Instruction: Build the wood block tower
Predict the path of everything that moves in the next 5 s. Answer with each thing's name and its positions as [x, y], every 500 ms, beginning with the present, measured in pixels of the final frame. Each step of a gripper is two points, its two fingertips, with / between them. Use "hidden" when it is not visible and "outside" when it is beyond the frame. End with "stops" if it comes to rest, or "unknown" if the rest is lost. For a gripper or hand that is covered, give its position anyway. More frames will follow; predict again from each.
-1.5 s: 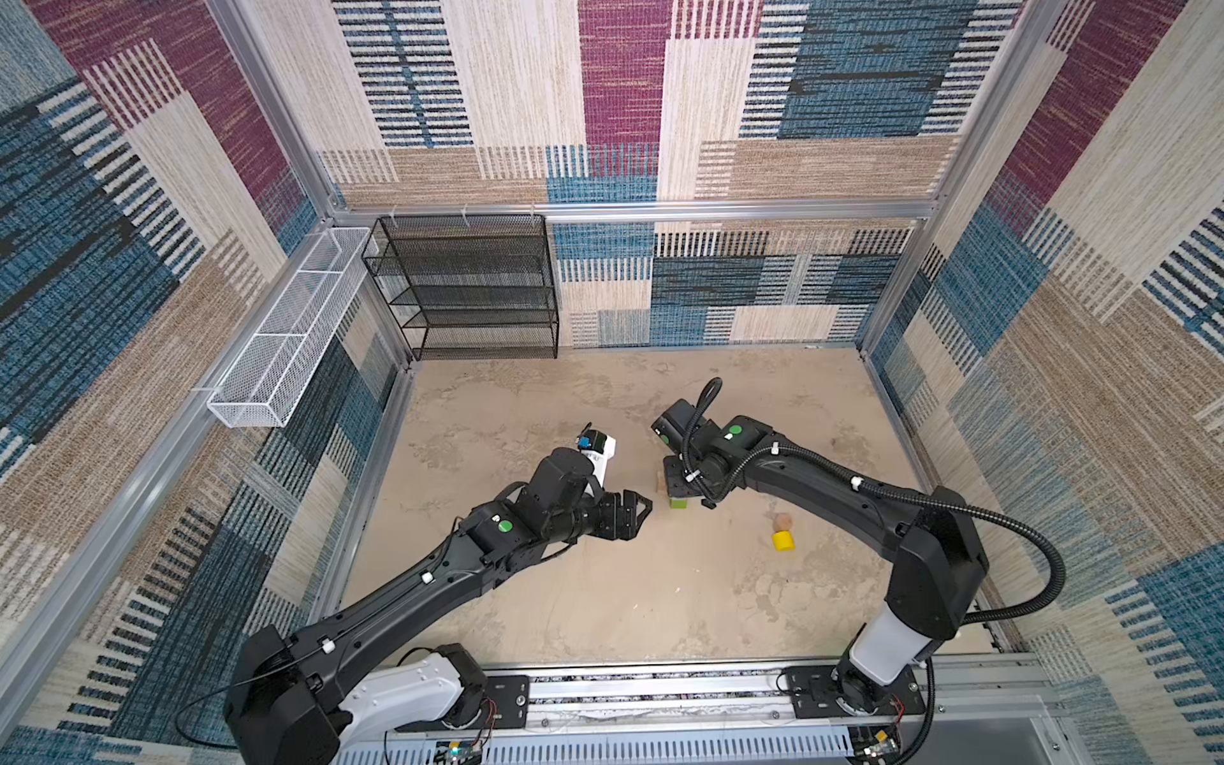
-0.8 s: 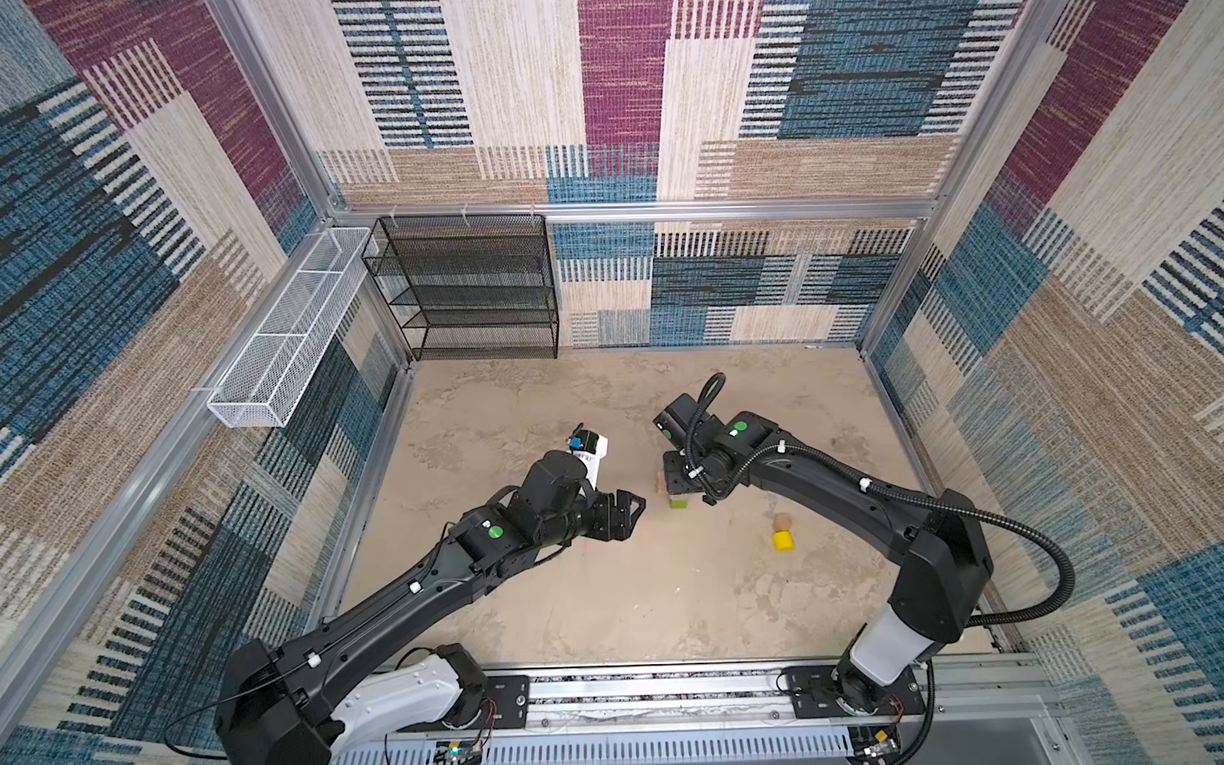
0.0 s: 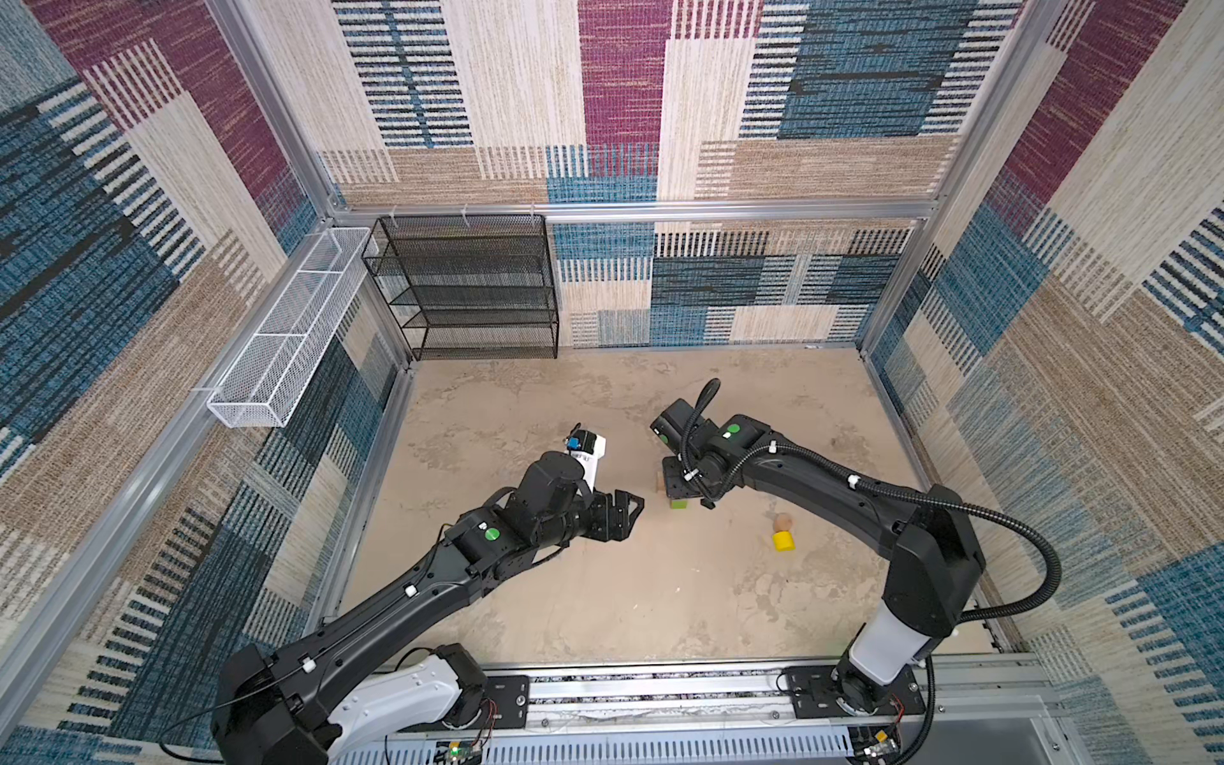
robot's left gripper: [604, 497]/[643, 504] [604, 497]/[642, 504] [603, 499]/[641, 506] [603, 500]/[641, 506] [602, 499]/[640, 505] [599, 500]/[638, 506] [599, 499]/[637, 505] [599, 499]/[637, 505] [598, 496]/[636, 504] [609, 488]/[647, 499] [663, 505]/[704, 522]
robot's right gripper: [673, 485]/[692, 483] [675, 485]/[692, 484] [676, 485]/[692, 483] [673, 484]/[694, 483] [676, 480]/[698, 479] [681, 488]/[685, 488] [680, 490]/[684, 490] [680, 488]/[685, 488] [686, 473]/[695, 473] [734, 495]/[752, 498] [751, 504]/[784, 512]

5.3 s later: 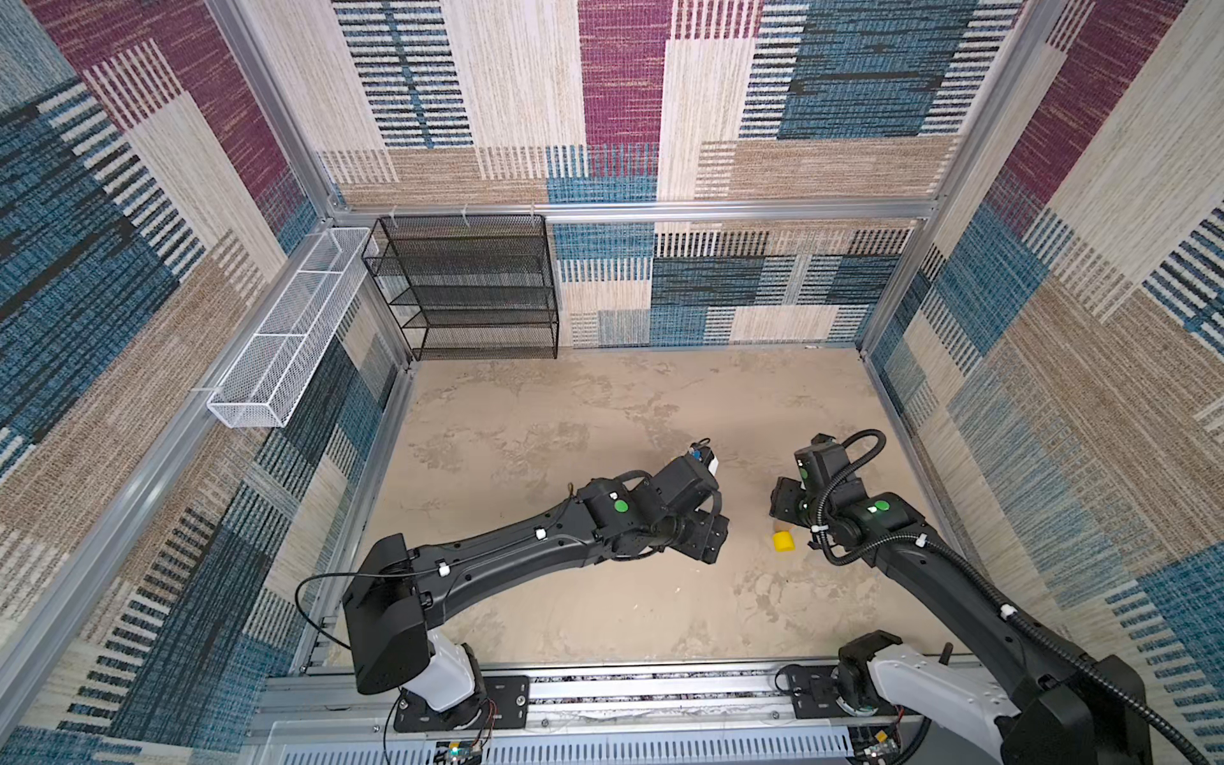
robot's left gripper: [682, 517]/[725, 535] [708, 503]/[749, 526] [711, 506]/[751, 530] [711, 505]/[752, 530] [710, 504]/[751, 529] [709, 502]/[749, 527] [709, 500]/[749, 525] [705, 495]/[746, 520] [695, 489]/[736, 511] [679, 485]/[719, 505] [670, 483]/[710, 500]

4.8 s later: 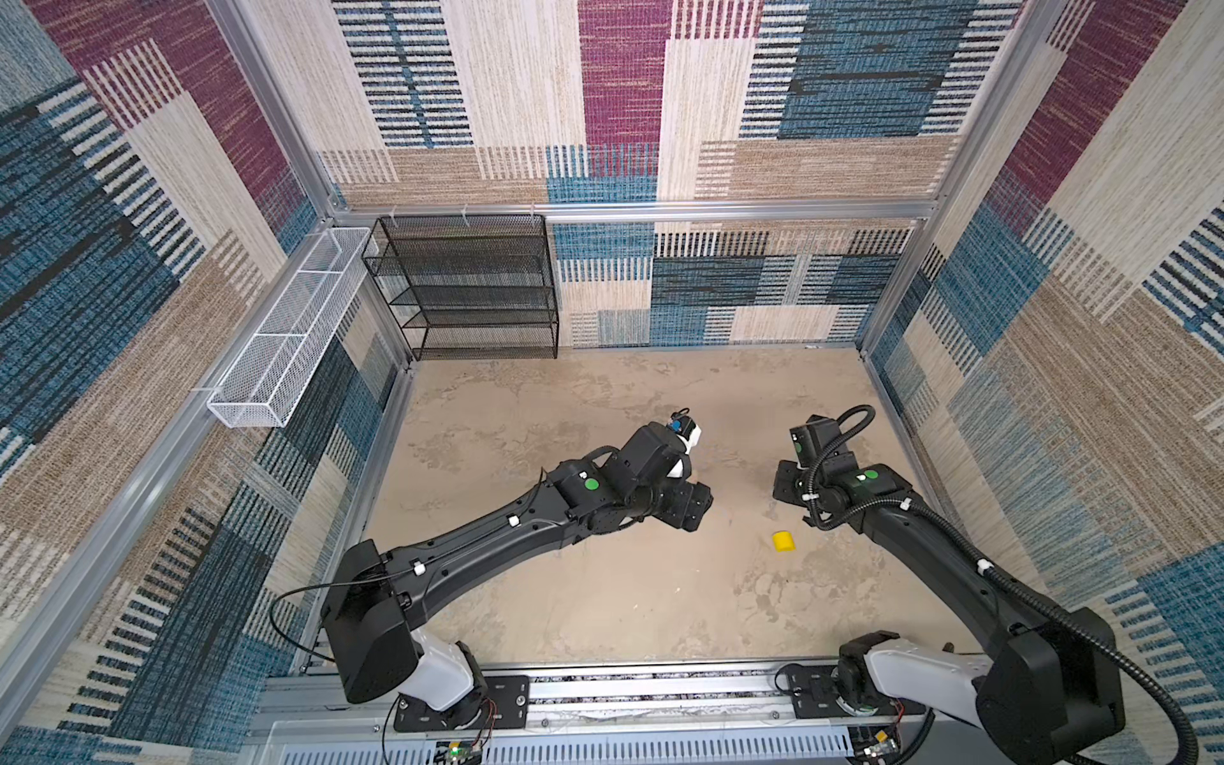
robot's left gripper: [671, 483]/[711, 501] [669, 485]/[709, 502] [660, 483]/[699, 498] [647, 479]/[687, 493] [641, 479]/[681, 492] [636, 479]/[676, 490] [622, 480]/[662, 491] stops
robot's right gripper: [782, 481]/[796, 485] [782, 478]/[797, 483] [759, 463]/[773, 466] [731, 459]/[746, 462] [714, 454]/[728, 455] [704, 448]/[718, 449] [687, 443]/[702, 444] [678, 445]/[692, 444] [679, 456]/[693, 455] stops

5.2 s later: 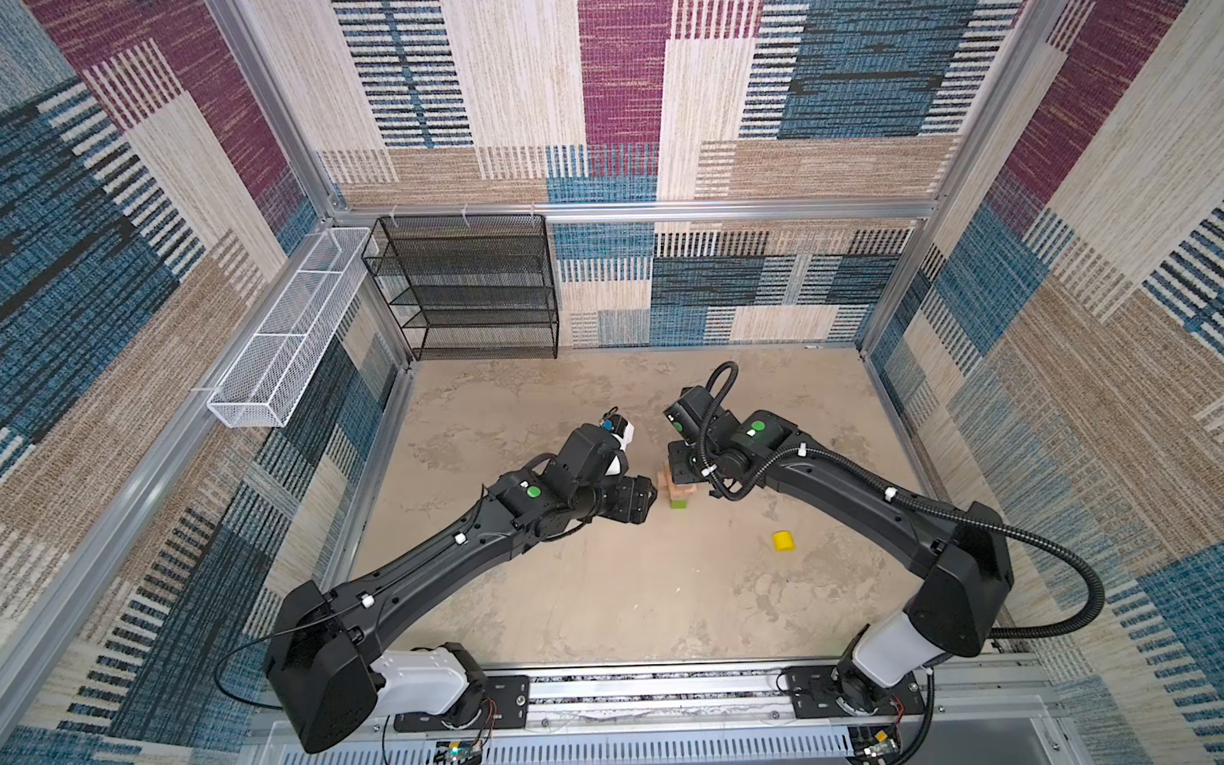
robot's left gripper: [617, 485]/[655, 494] [617, 485]/[655, 494] [616, 485]/[654, 493] [614, 484]/[652, 491] [613, 483]/[651, 491] [612, 484]/[651, 491] [611, 483]/[649, 490] [610, 482]/[649, 488] [609, 479]/[647, 486] [598, 470]/[637, 480] [613, 460]/[653, 483]
robot's right gripper: [677, 465]/[691, 463] [672, 460]/[686, 458] [673, 464]/[687, 462] [675, 466]/[690, 464] [675, 464]/[689, 463] [675, 463]/[689, 461] [672, 464]/[690, 461] [666, 464]/[697, 460] [661, 455]/[701, 451] [690, 446]/[727, 448] [716, 477]/[757, 485]

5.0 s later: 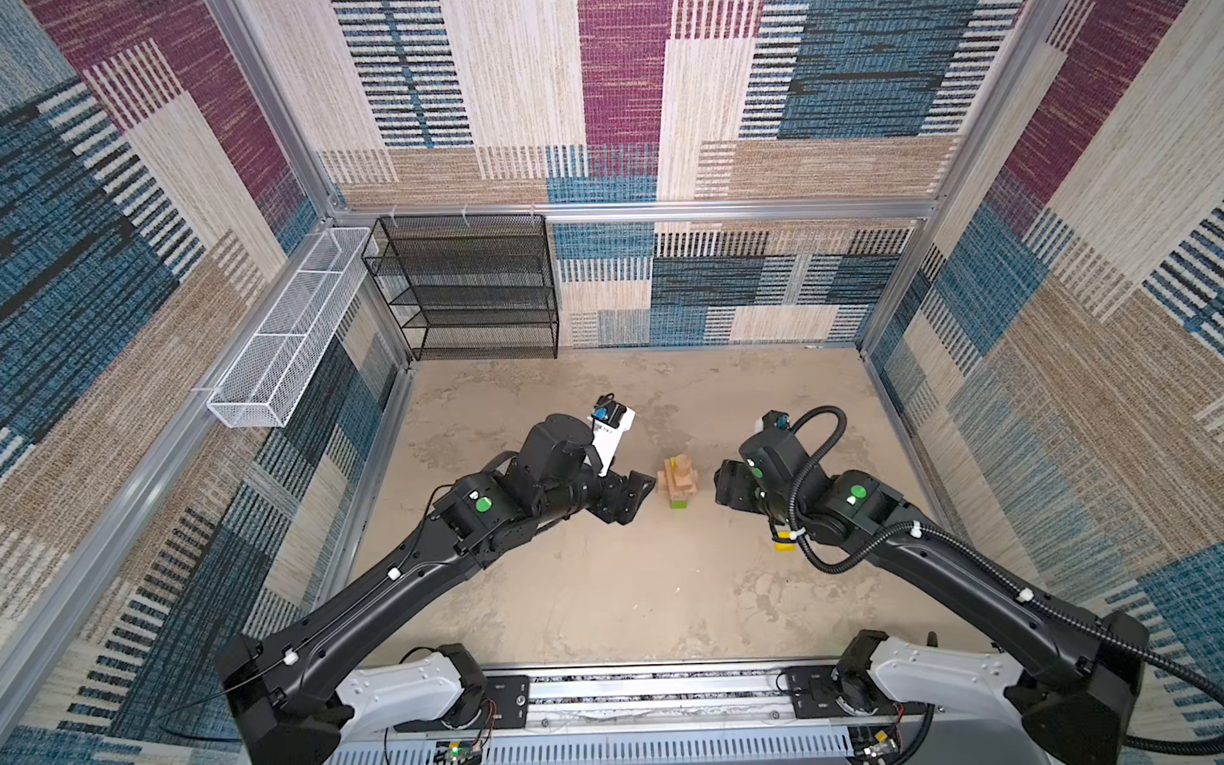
robot's left gripper: [613, 460]/[653, 483] [685, 506]/[722, 543] [691, 494]/[725, 538] [708, 506]/[731, 561] [688, 498]/[712, 554] [689, 500]/[712, 554] [667, 463]/[699, 502] stops
robot's right gripper: [716, 477]/[757, 484] [745, 508]/[774, 517] [754, 511]/[789, 527] [759, 523]/[790, 544] [770, 538]/[805, 565] [764, 531]/[797, 554] [756, 519]/[784, 532] [753, 535]/[779, 549] [753, 522]/[779, 536] [747, 529]/[771, 540] [750, 548]/[771, 560]

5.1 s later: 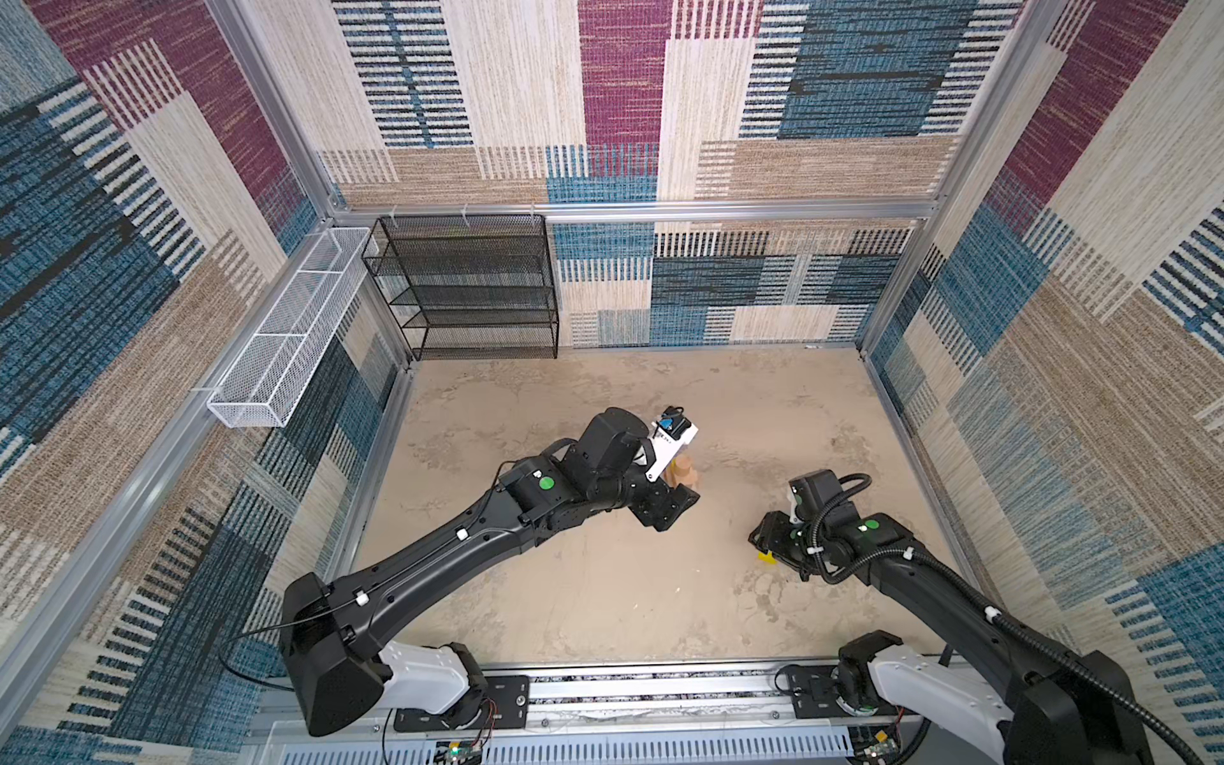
yellow cube: [769, 555] [767, 564] [763, 578] [753, 589] stops
robot's left gripper: [663, 465]/[696, 498] [658, 465]/[692, 495] [652, 457]/[686, 487] [651, 458]/[685, 487] [644, 454]/[679, 482] [642, 451]/[677, 479] [641, 452]/[676, 479] [640, 453]/[675, 479] [636, 451]/[671, 474] stops
robot's right gripper: [749, 539]/[772, 552] [742, 534]/[766, 542] [748, 556]/[770, 566] [734, 574]/[755, 584] [737, 580]/[763, 591] [731, 585]/[756, 592] [735, 588]/[761, 593] stops

